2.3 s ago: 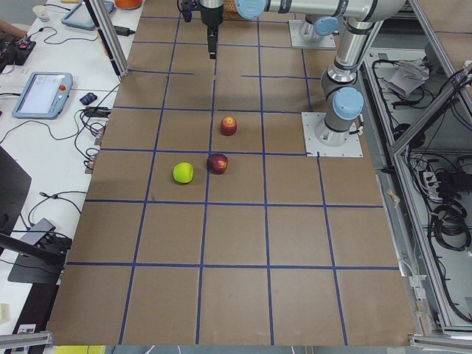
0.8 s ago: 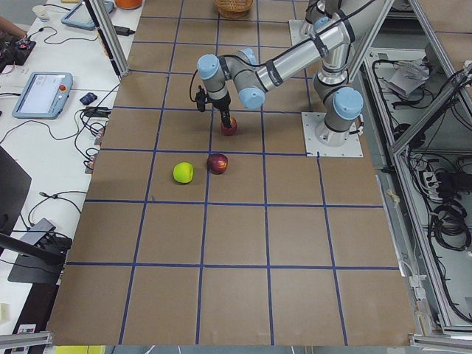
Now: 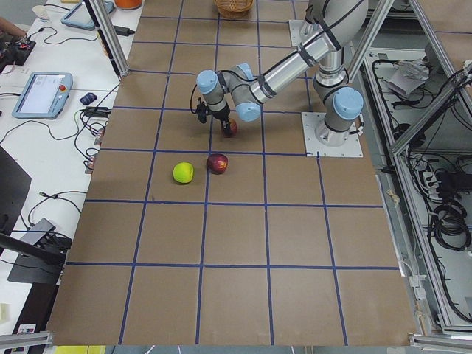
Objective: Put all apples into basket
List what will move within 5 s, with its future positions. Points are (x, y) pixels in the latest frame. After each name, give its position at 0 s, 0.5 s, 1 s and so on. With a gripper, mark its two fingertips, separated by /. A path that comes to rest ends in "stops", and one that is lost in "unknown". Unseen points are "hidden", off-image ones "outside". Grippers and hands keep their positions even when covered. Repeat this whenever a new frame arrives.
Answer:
red-yellow apple: (229, 128) (221, 104) (223, 81) (224, 70) (224, 70) (224, 70) (224, 70) (224, 68) (222, 48) (220, 28) (218, 9)
dark red apple: (217, 164) (217, 164) (217, 164) (217, 164) (217, 164) (217, 164) (217, 164) (217, 161) (218, 136) (219, 110) (220, 85)
robot's left gripper: (230, 134)/(228, 122) (223, 113)/(220, 101) (225, 79)/(222, 67) (225, 74)/(222, 60) (209, 78)/(208, 62) (206, 112)/(207, 96) (205, 159)/(209, 140) (209, 170)/(213, 152) (219, 170)/(223, 153) (216, 148)/(219, 134) (221, 91)/(219, 78)
robot's right gripper: outside outside outside outside (221, 5)/outside (214, 45)/(216, 34) (218, 66)/(219, 54) (222, 76)/(222, 64) (223, 77)/(223, 68) (220, 56)/(221, 47) (215, 13)/(218, 5)

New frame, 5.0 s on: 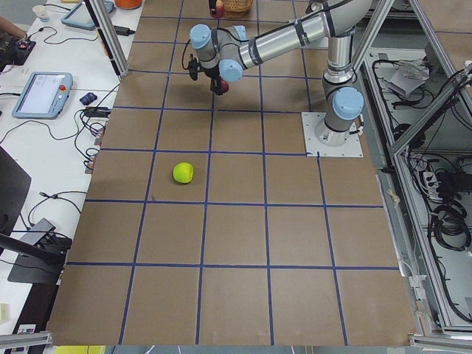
red-yellow apple: (218, 9) hidden hidden hidden hidden hidden (234, 1) hidden hidden hidden hidden
dark red apple: (220, 86) (224, 66) (227, 67) (228, 71) (228, 74) (228, 74) (228, 74) (228, 74) (228, 74) (225, 62) (217, 34)
green apple: (183, 173) (183, 173) (183, 173) (183, 173) (183, 173) (183, 173) (183, 172) (183, 170) (183, 169) (189, 147) (202, 114)
robot's left gripper: (221, 94)/(219, 80) (226, 72)/(224, 59) (229, 74)/(227, 61) (217, 67)/(214, 52) (196, 87)/(195, 68) (178, 150)/(186, 130) (176, 174)/(184, 156) (180, 178)/(186, 160) (182, 180)/(186, 162) (186, 147)/(189, 130) (203, 108)/(203, 93)
robot's right gripper: (215, 15)/(218, 7) outside outside outside outside outside (221, 0)/outside (217, 38)/(216, 30) (220, 71)/(220, 62) (227, 80)/(226, 71) (225, 77)/(224, 69)

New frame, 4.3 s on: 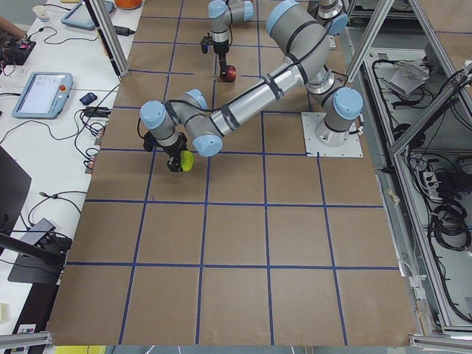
dark red apple: (228, 74) (220, 46) (213, 18) hidden hidden hidden hidden hidden hidden hidden hidden
green apple: (184, 161) (196, 128) (209, 96) (213, 79) (215, 67) stops
robot's left gripper: (182, 169)/(186, 152) (194, 118)/(195, 102) (210, 101)/(209, 87) (215, 83)/(212, 70) (217, 74)/(214, 62) (221, 74)/(219, 62) (220, 72)/(218, 59) (212, 69)/(210, 55) (209, 73)/(208, 57) (214, 68)/(214, 53) (215, 65)/(215, 50)
robot's right gripper: (225, 77)/(224, 68) (227, 81)/(227, 72) (217, 57)/(217, 50) (208, 14)/(208, 6) outside outside outside outside (220, 2)/outside (213, 35)/(212, 28) (215, 64)/(214, 56)

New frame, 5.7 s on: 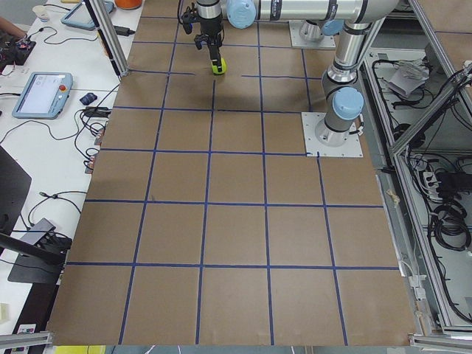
green apple: (218, 67) hidden hidden hidden (227, 2) stops
robot's right gripper: (220, 72)/(219, 65) (212, 46)/(211, 40) (217, 10)/(215, 3) outside outside outside outside outside outside outside outside

